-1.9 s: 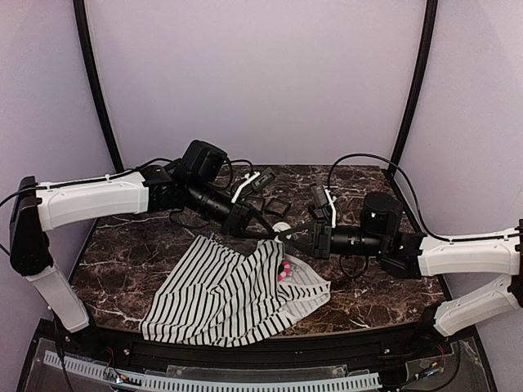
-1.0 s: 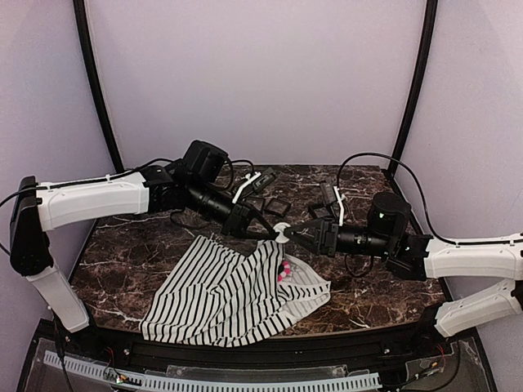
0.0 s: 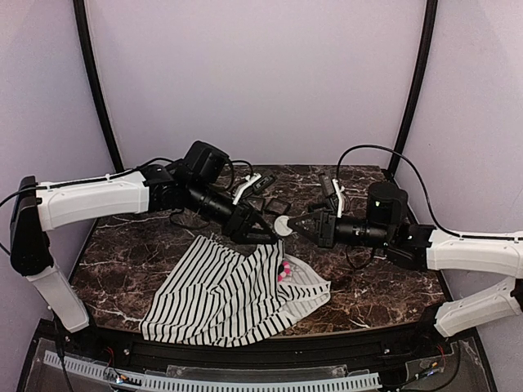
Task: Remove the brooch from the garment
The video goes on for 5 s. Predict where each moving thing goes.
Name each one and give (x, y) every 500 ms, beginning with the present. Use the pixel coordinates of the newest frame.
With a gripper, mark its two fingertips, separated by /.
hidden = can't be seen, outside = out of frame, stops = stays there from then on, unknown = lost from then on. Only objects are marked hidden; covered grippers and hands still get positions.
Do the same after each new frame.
round pin badge: (283, 225) hidden hidden hidden hidden hidden (324, 212) stops
left gripper: (277, 238)/(275, 242) (249, 207)/(247, 210) (236, 194)/(235, 196) (236, 194)/(235, 196) (236, 196)/(235, 198) (238, 198)/(236, 201) (252, 211)/(250, 214) (275, 235)/(272, 240) (278, 249)/(274, 257) (271, 249)/(267, 257) (268, 253)/(264, 260)
right gripper: (288, 221)/(288, 225) (312, 209)/(314, 211) (319, 207)/(323, 208) (322, 213)/(325, 213) (322, 214)/(327, 214) (318, 205)/(325, 206) (310, 197)/(313, 203) (304, 241)/(305, 245) (292, 262)/(292, 265) (283, 263)/(286, 267) (281, 266)/(283, 270)

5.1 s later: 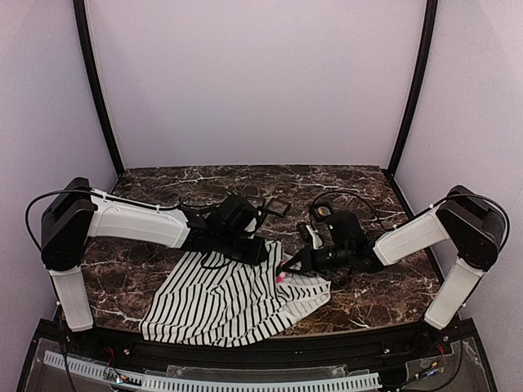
pink flower brooch: (280, 271) (283, 263) (286, 255) (288, 250) (293, 252) (295, 245) (293, 238) (289, 240) (285, 252) (280, 242) (278, 222)
left gripper: (268, 254)/(264, 261) (270, 253)/(267, 259) (272, 252)/(271, 256) (275, 252)/(273, 256) (274, 236)/(272, 240) (282, 241)/(279, 246) (282, 251)/(280, 255) (282, 250)/(280, 254) (283, 250)/(282, 254) (280, 241)/(278, 245) (277, 222)/(275, 226)
right gripper: (280, 266)/(283, 270) (284, 258)/(286, 262) (288, 250)/(289, 253) (291, 244)/(292, 248) (298, 246)/(299, 250) (305, 236)/(305, 240) (302, 231)/(303, 234) (297, 233)/(298, 236) (292, 243)/(293, 246) (296, 241)/(297, 244) (296, 236)/(297, 240)

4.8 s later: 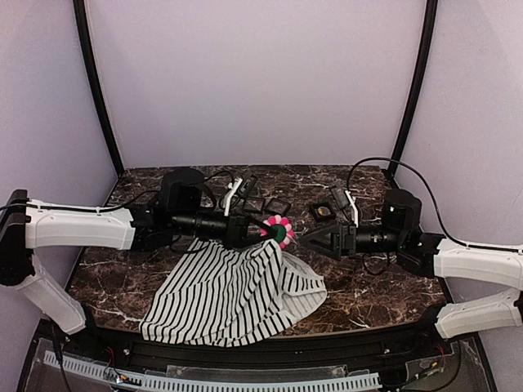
pink flower brooch: (277, 232) (279, 207) (279, 205) (277, 203) (276, 204) (275, 238) (276, 245) (271, 249) (257, 226) (251, 213) (247, 202)
left gripper: (276, 232)/(275, 235) (277, 207)/(276, 212) (276, 205)/(275, 211) (275, 203)/(274, 209) (264, 210)/(263, 214) (275, 231)/(273, 235) (277, 238)/(275, 242) (273, 242)/(271, 246) (257, 219)/(255, 223) (250, 207)/(249, 212) (245, 198)/(244, 202)
right gripper: (299, 238)/(300, 242) (290, 233)/(291, 236) (282, 224)/(283, 227) (280, 222)/(280, 225) (279, 221)/(280, 224) (285, 249)/(286, 253) (286, 256)/(287, 259) (287, 255)/(288, 260) (287, 244)/(287, 261) (274, 249)/(275, 261) (265, 248)/(265, 258)

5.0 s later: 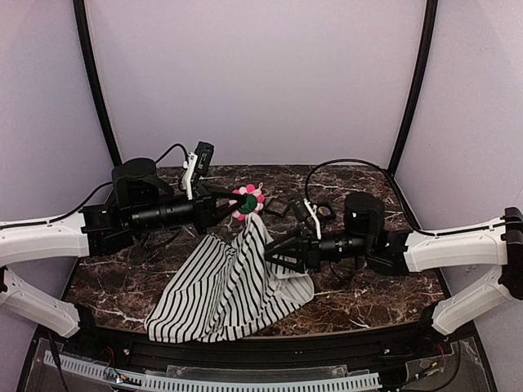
pink flower brooch: (247, 202) (243, 199) (241, 198) (232, 185) (235, 186) (228, 191) (223, 185) (230, 188) (242, 196) (249, 207) (250, 207)
black and white striped garment: (229, 287) (228, 286) (226, 285) (221, 283) (214, 283) (216, 283) (228, 275) (231, 279) (231, 285) stops
left gripper: (245, 198)/(244, 202) (241, 195)/(240, 199) (239, 194)/(239, 197) (230, 181)/(229, 185) (232, 182)/(231, 186) (224, 187)/(223, 191) (218, 181)/(217, 185) (225, 184)/(224, 188) (238, 191)/(237, 195) (246, 201)/(245, 205) (248, 200)/(247, 205)
right gripper: (265, 248)/(265, 258) (282, 230)/(274, 245) (267, 250)/(267, 254) (237, 261)/(238, 265) (192, 249)/(192, 257) (242, 221)/(227, 259) (278, 211)/(253, 247) (280, 207)/(263, 232) (271, 197)/(264, 214) (259, 201)/(259, 206) (258, 201)/(258, 205)

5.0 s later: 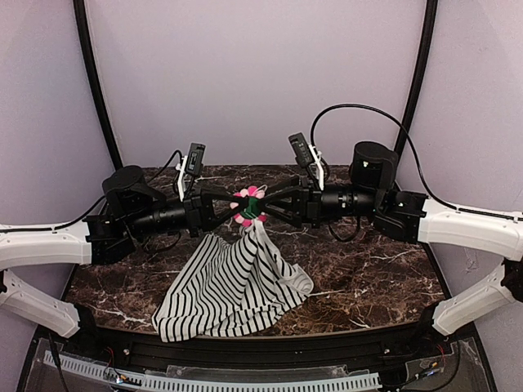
pink flower brooch: (250, 207) (251, 206) (256, 203) (276, 222) (287, 228) (293, 234) (296, 245) (296, 254) (297, 261) stops
black and white striped garment: (231, 288) (231, 288) (231, 288) (232, 292) (232, 295) (232, 295) (232, 297) stops
left gripper: (248, 200)/(247, 205) (248, 200)/(247, 204) (253, 202)/(252, 206) (277, 236)/(276, 240) (290, 247)/(288, 252) (290, 249)/(289, 253) (292, 256)/(290, 260) (295, 265)/(294, 270) (297, 271)/(295, 276) (300, 270)/(299, 275) (299, 267)/(298, 271)
right gripper: (258, 201)/(258, 205) (259, 206)/(259, 210) (262, 201)/(262, 205) (280, 217)/(282, 220) (290, 223)/(292, 227) (295, 230)/(298, 233) (297, 240)/(300, 243) (298, 249)/(301, 252) (299, 254)/(303, 258) stops

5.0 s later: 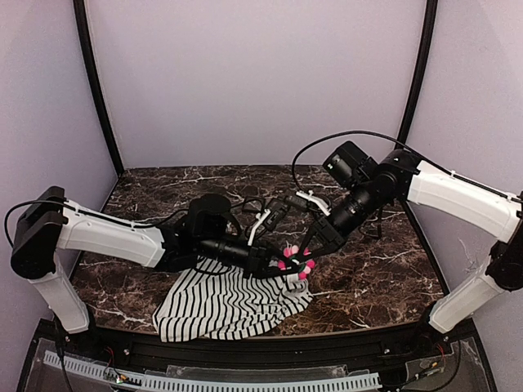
pink flower brooch: (296, 263) (283, 235) (281, 216) (280, 212) (279, 215) (277, 221) (277, 228) (279, 232) (280, 235) (280, 227) (278, 209)
black and white striped garment: (231, 300) (233, 294) (240, 289) (241, 288) (240, 289) (240, 291) (239, 292) (239, 293) (239, 293) (241, 291) (245, 287)
left gripper: (299, 266)/(297, 270) (288, 239)/(287, 243) (286, 220)/(285, 225) (285, 216)/(284, 220) (287, 220)/(286, 224) (287, 225)/(286, 229) (283, 232)/(281, 236) (280, 236)/(279, 240) (281, 235)/(279, 239) (280, 226)/(278, 229) (277, 207)/(276, 211)
right gripper: (298, 256)/(302, 260) (296, 221)/(297, 225) (296, 212)/(297, 216) (292, 209)/(292, 213) (291, 210)/(292, 214) (289, 214)/(290, 218) (287, 220)/(288, 224) (285, 224)/(286, 228) (285, 226)/(286, 229) (290, 223)/(291, 227) (298, 218)/(298, 223)

